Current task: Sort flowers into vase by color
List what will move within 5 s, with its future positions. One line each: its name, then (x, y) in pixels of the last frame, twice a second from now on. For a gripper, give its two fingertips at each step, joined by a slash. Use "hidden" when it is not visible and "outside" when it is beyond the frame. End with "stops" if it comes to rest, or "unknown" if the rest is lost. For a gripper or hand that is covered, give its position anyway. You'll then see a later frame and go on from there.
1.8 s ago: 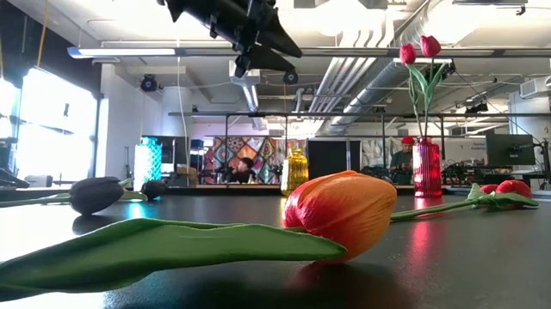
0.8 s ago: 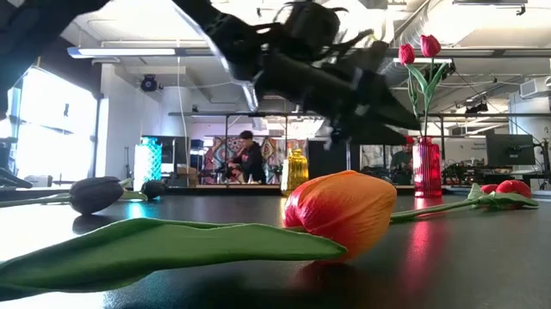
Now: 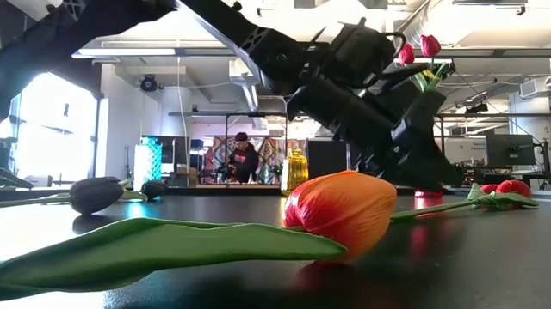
red tulip: (461, 198) (461, 198) (461, 198) (471, 199) (461, 155) (403, 46) hidden hidden hidden hidden (428, 10)
orange tulip: (452, 205) (452, 205) (453, 205) (466, 209) (482, 213) stops
robot's left gripper: (441, 191)/(459, 185) (441, 200)/(458, 196) (440, 206)/(459, 204) (445, 228)/(451, 229) (426, 158)/(426, 158) (366, 37)/(366, 37) outside outside outside outside outside

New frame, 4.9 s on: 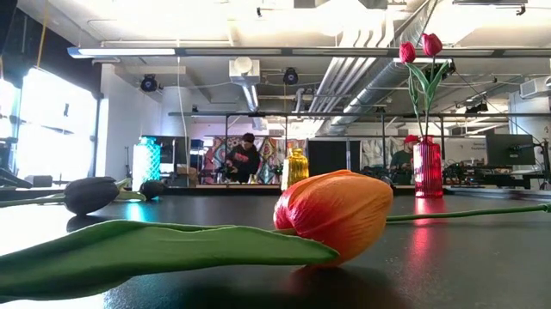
red tulip: (428, 9) (428, 13) (428, 18) (428, 27) (427, 54) (426, 57) (424, 58) (427, 57) (426, 58) (429, 59) (428, 69)
robot's right gripper: outside outside (464, 9)/(464, 9) (429, 21)/(429, 21) (421, 41)/(421, 41) (422, 41)/(423, 41) (420, 40)/(426, 40) (423, 40)/(430, 40) (419, 38)/(425, 37) (422, 38)/(423, 38) (421, 42)/(422, 41)

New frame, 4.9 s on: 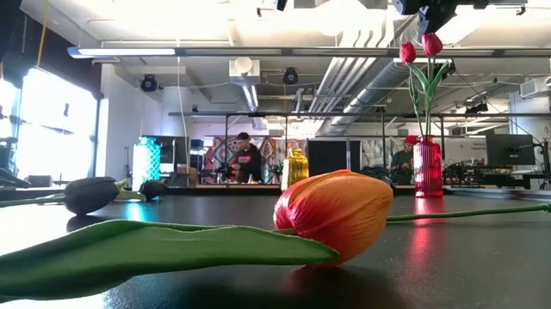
red tulip: (429, 62) (426, 96) (424, 112) stops
robot's left gripper: outside outside (318, 4)/outside (299, 11)/(303, 1) (280, 37)/(285, 28) (312, 49)/(316, 37) (223, 127)/(228, 123) (143, 145)/(149, 143) (97, 163)/(103, 162) (238, 94)/(241, 86) (387, 80)/(390, 71)
robot's right gripper: (422, 41)/(423, 41) (414, 41)/(430, 40) (411, 2)/(432, 10) outside outside outside outside outside outside outside outside

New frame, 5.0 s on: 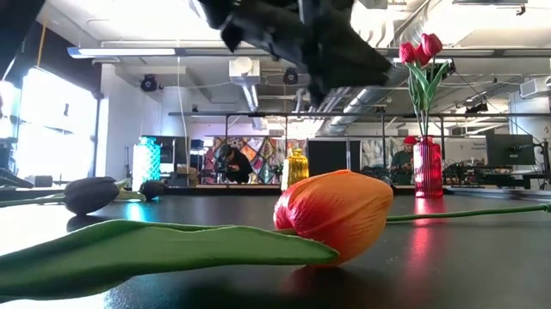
orange tulip: (482, 213) (482, 213) (482, 213) (477, 211) hidden hidden hidden (284, 9) (305, 37) (310, 57) (308, 72)
robot's left gripper: (387, 80)/(390, 71) (470, 154)/(481, 144) (467, 227)/(482, 231) (463, 227)/(464, 227) (407, 102)/(407, 102) (304, 45)/(304, 45) outside outside (270, 74)/(274, 68) (248, 102)/(254, 96) (248, 102)/(254, 97)
robot's right gripper: outside outside outside outside outside outside outside outside (305, 35)/(305, 35) (305, 72)/(305, 72) (305, 68)/(305, 68)

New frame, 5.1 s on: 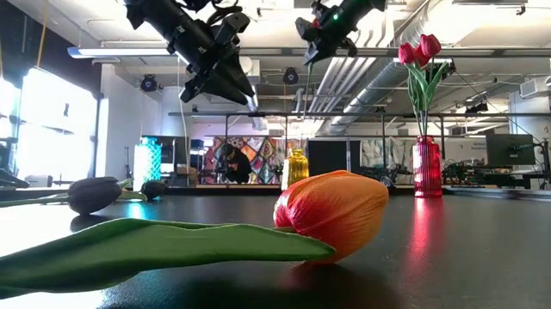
orange tulip: (308, 76) (307, 82) (296, 116) (285, 123) (280, 126) stops
orange tulip: (76, 194) (76, 194) (76, 194) (76, 194) (76, 194) (76, 194) (76, 194) (76, 194) (76, 194) (78, 194) (96, 180)
robot's left gripper: (248, 102)/(253, 97) (248, 103)/(253, 97) (247, 103)/(252, 97) (250, 98)/(255, 92) (189, 134)/(196, 132) (111, 156)/(116, 157) (69, 200)/(74, 201) (68, 192)/(73, 194) (56, 186)/(69, 191) (49, 205)/(60, 208) (84, 194)/(84, 194)
robot's right gripper: (305, 64)/(305, 64) (302, 67)/(302, 67) (296, 74)/(303, 76) (297, 13)/(308, 21) (318, 0)/(327, 10) (311, 5)/(320, 15) (318, 3)/(328, 13) outside/(327, 11) outside/(330, 8) outside/(336, 5) outside/(340, 5)

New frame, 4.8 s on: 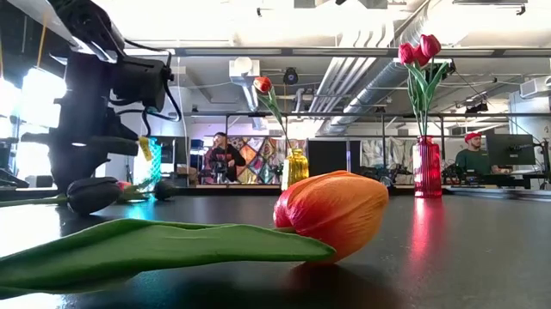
orange tulip: (82, 195) (116, 157) (187, 78) (232, 27) (236, 20) (237, 13) (265, 17) (292, 25) (303, 40) (311, 62) (314, 70)
robot's left gripper: (64, 206)/(66, 206) (124, 159)/(124, 159) (220, 61)/(220, 61) (239, 7)/(239, 7) outside outside (231, 33)/(235, 23) (222, 44)/(228, 37) (226, 51)/(232, 44) (231, 85)/(238, 78) (210, 108)/(219, 101)
robot's right gripper: outside/(339, 4) outside/(344, 8) outside outside outside outside outside outside (299, 2)/(299, 2) (308, 41)/(308, 41) (310, 42)/(310, 42)

